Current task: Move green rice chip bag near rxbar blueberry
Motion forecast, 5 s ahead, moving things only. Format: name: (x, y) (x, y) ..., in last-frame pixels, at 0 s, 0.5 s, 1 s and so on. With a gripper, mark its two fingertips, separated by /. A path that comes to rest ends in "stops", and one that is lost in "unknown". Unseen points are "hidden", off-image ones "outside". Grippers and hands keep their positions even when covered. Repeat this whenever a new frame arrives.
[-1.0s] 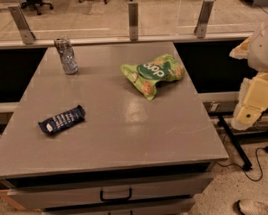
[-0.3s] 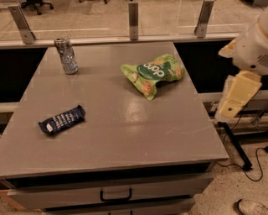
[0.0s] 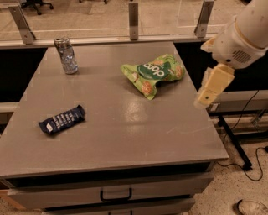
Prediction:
green rice chip bag: (153, 74) (153, 74) (153, 74) (154, 73) (155, 71) (152, 71) (149, 72) (149, 75) (147, 86) (142, 91) (138, 95)
robot gripper: (201, 47)/(198, 105) (178, 40)/(173, 93) (161, 39)/(152, 90) (149, 52)/(144, 90) (143, 63)/(141, 83) (138, 69)/(138, 77) (136, 71)/(136, 75) (141, 72)/(142, 77) (142, 83)/(144, 88) (138, 88)/(139, 93) (133, 92)/(134, 97)

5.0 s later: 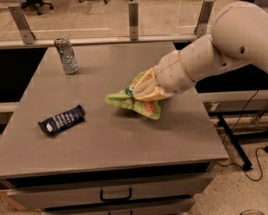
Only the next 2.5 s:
green rice chip bag: (138, 95) (114, 106) (95, 108) (84, 108) stops
robot gripper: (133, 92)/(134, 97) (108, 105)/(110, 110) (88, 107)/(90, 112) (75, 101)/(79, 115) (87, 76)/(93, 121) (101, 55)/(107, 125)

